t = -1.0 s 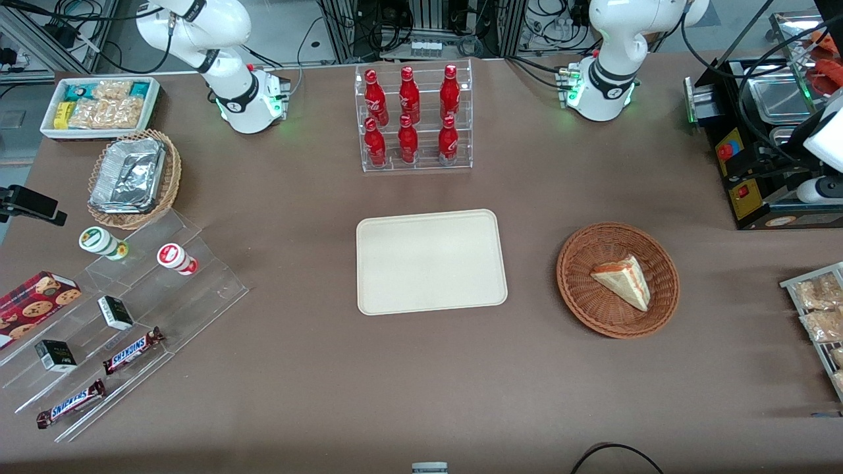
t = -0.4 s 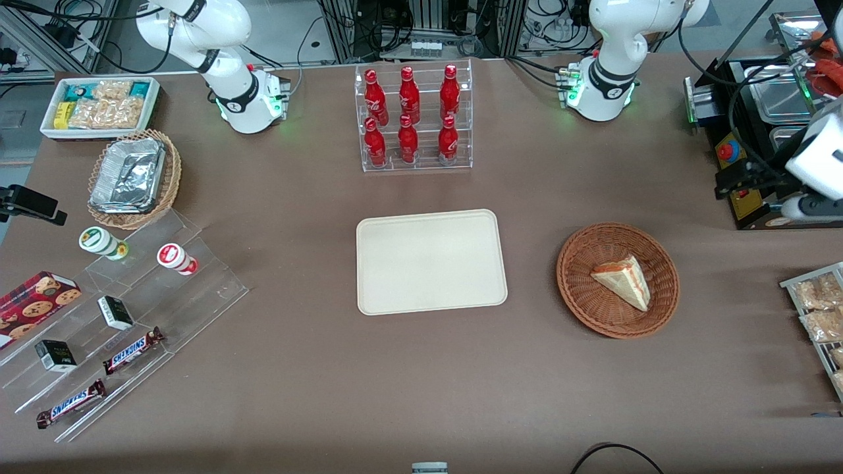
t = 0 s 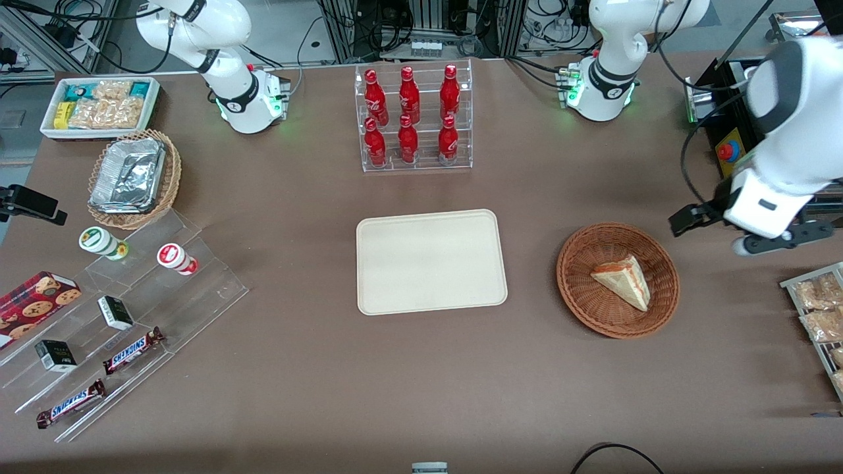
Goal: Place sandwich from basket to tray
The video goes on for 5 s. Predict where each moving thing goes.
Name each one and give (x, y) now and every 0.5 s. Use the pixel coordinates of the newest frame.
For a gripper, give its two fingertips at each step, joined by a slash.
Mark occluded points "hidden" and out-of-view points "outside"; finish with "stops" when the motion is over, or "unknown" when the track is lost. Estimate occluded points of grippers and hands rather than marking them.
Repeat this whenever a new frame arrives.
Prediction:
triangular sandwich: (624, 280) (624, 280) (624, 280) (624, 280) (624, 281) (623, 282) (612, 263) (524, 262) (460, 258) (436, 258) (432, 258)
gripper: (675, 232)/(720, 221) (649, 250)/(680, 229) (637, 269)/(660, 246) (629, 277)/(650, 253) (622, 280)/(637, 260) (618, 277)/(624, 268) (613, 251)/(620, 246) (511, 238)/(518, 235) (453, 237)/(460, 235) (430, 240)/(437, 239) (427, 245)/(436, 244)

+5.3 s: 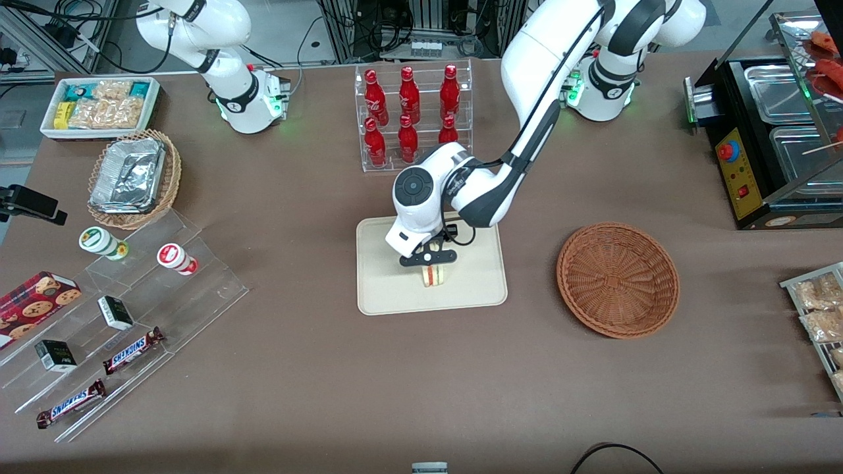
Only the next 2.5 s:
gripper: (423, 246)/(439, 244) (430, 233)/(470, 221) (532, 204)/(579, 188) (644, 160)/(697, 151) (715, 167)/(771, 163) (727, 185)/(784, 182)

